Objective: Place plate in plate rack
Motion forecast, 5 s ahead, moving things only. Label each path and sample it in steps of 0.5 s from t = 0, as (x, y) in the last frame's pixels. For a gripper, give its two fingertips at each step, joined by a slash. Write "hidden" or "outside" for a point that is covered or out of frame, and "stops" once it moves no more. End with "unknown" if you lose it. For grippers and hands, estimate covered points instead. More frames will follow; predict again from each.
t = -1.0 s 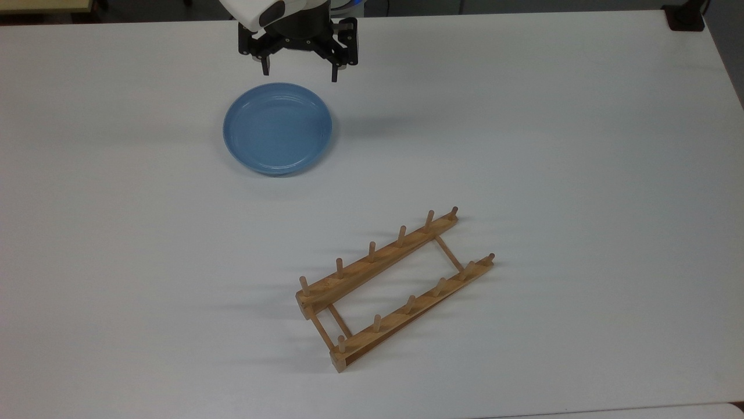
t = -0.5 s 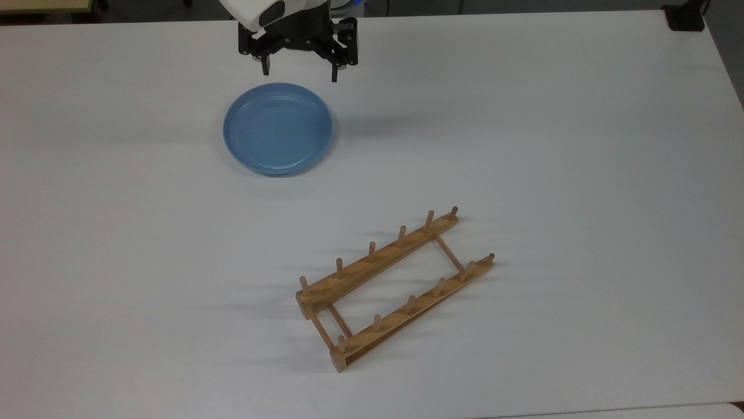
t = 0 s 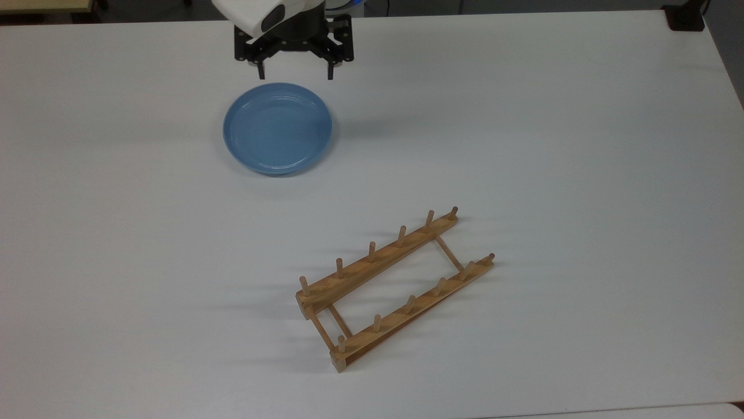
blue plate: (278, 129) (278, 129) (278, 129) (278, 129) (278, 129) (276, 132) (280, 130) (296, 143) (316, 194) (300, 256) (308, 284)
gripper: (265, 73)/(327, 75) (235, 92)/(294, 82) (192, 113)/(242, 100) (205, 133)/(240, 121) (215, 146)/(238, 138) (223, 148)/(228, 147) (222, 133)/(225, 133) (223, 129)/(226, 129) (259, 163)/(262, 163) (236, 201)/(240, 203) (247, 222)/(250, 224)

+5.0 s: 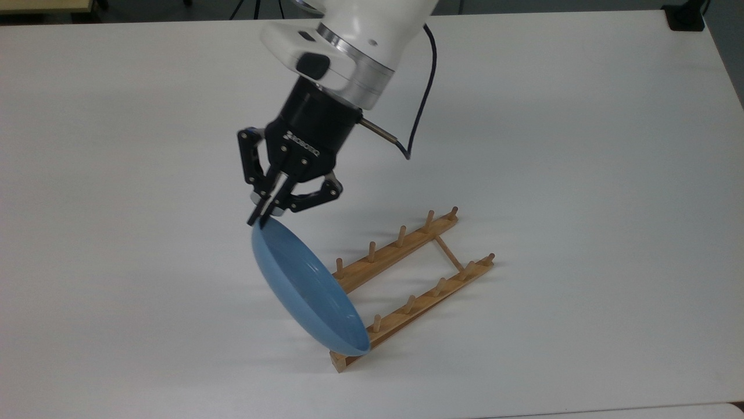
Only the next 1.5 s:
blue plate: (309, 286) (331, 300) (337, 297) (337, 297)
gripper: (251, 224)/(254, 226) (276, 242)/(279, 244) (263, 237)/(305, 262) (265, 184)/(332, 218)

